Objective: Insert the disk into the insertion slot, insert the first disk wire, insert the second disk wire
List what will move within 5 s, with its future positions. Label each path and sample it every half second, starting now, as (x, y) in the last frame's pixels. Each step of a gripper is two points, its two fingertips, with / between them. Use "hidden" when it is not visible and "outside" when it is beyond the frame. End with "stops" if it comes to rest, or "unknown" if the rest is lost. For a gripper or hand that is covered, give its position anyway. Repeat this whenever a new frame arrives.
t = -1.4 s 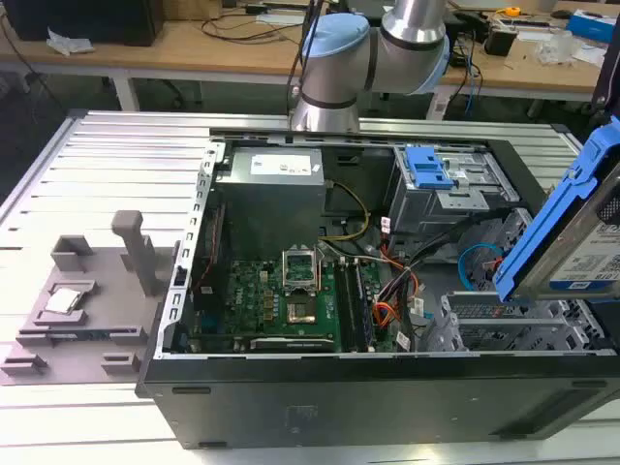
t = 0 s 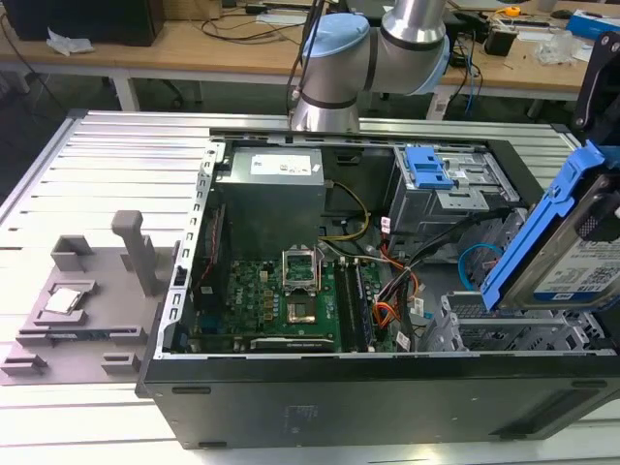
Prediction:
hard disk in blue caddy: (594, 229) (587, 232) (580, 235) (574, 239) (573, 242) (570, 241) (564, 237) (559, 238) (555, 243) (551, 247) (546, 249)
gripper: (580, 195)/(600, 219) (572, 198)/(591, 222) (564, 199)/(584, 224) (562, 203)/(580, 228) (559, 206)/(578, 231) (557, 207)/(575, 231) (549, 203)/(566, 226) (543, 204)/(559, 227) (540, 211)/(556, 234) (536, 216)/(551, 238) (530, 217)/(545, 239)

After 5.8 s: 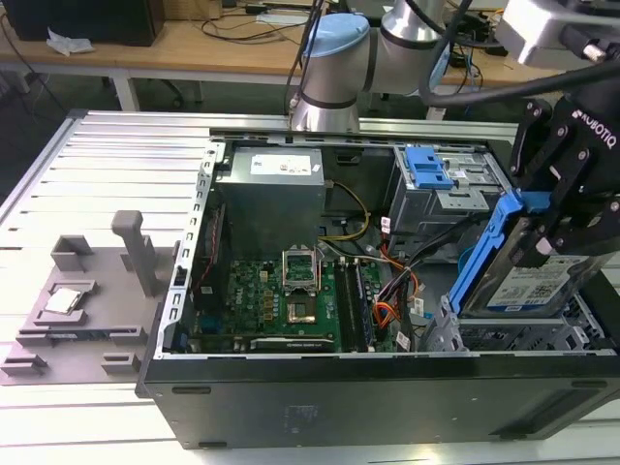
hard disk in blue caddy: (540, 257) (535, 264) (528, 274) (517, 289) (506, 304) (495, 319) (486, 331) stops
gripper: (522, 225)/(536, 248) (517, 233)/(530, 256) (514, 238)/(527, 260) (511, 242)/(523, 265) (510, 243)/(523, 265) (508, 239)/(525, 269) (515, 253)/(517, 257) (515, 255)/(516, 255) (522, 255)/(522, 255) (541, 254)/(542, 254) (549, 256)/(550, 256)

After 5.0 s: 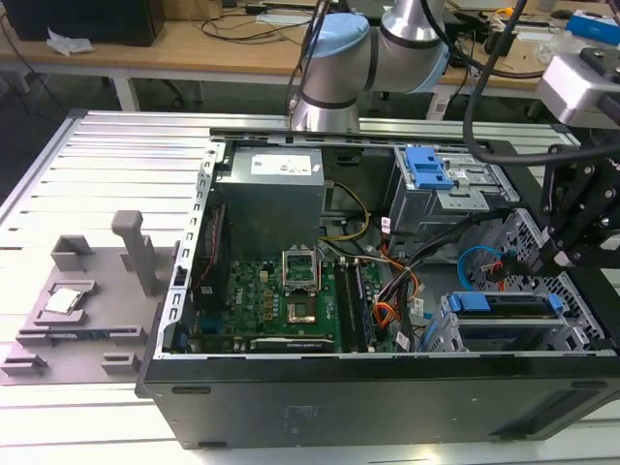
gripper: (549, 256)/(550, 256) (546, 261)/(546, 261) (543, 265)/(543, 266) (543, 265)/(543, 266) (543, 265)/(543, 266) (543, 265)/(544, 266) (538, 256)/(549, 275) (531, 238)/(544, 258) (527, 241)/(538, 260) (525, 245)/(536, 264) (528, 252)/(532, 258)

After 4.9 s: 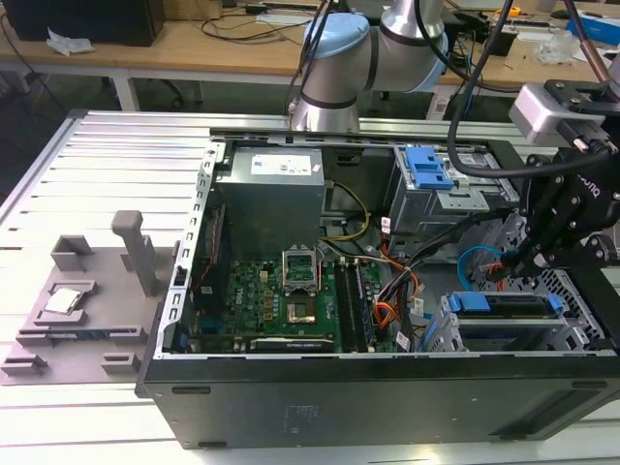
multicolored disk power wire with black connector: (497, 273) (499, 275) (501, 277) (503, 279) (504, 281) (505, 284) stops
gripper: (526, 248)/(534, 261) (529, 253)/(532, 259) (532, 264)/(536, 269) (531, 266)/(535, 272) (532, 271)/(535, 276) (532, 273)/(536, 279) (534, 275)/(537, 281) (534, 276)/(537, 282) (533, 278)/(536, 284) (531, 277)/(536, 287) (530, 273)/(539, 289)

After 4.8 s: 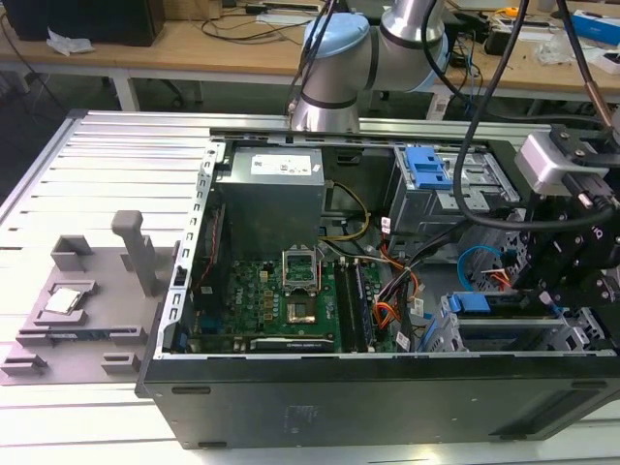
gripper: (529, 274)/(539, 290) (540, 260)/(550, 276) (549, 247)/(559, 263) (551, 250)/(555, 255) (553, 251)/(553, 252) (554, 250)/(554, 251) (554, 250)/(554, 251) (554, 250)/(554, 251) (554, 250)/(554, 251) (550, 244)/(558, 257) (548, 243)/(561, 259)

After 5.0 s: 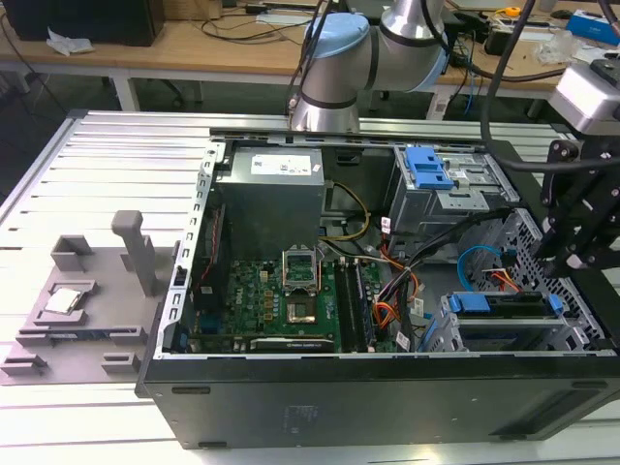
gripper: (548, 243)/(561, 259) (548, 244)/(562, 259) (550, 241)/(564, 256) (554, 235)/(569, 251) (549, 229)/(563, 244) (546, 226)/(560, 241) (536, 227)/(550, 241) (530, 227)/(544, 241) (524, 226)/(538, 241) (519, 228)/(532, 243) (511, 229)/(524, 243)

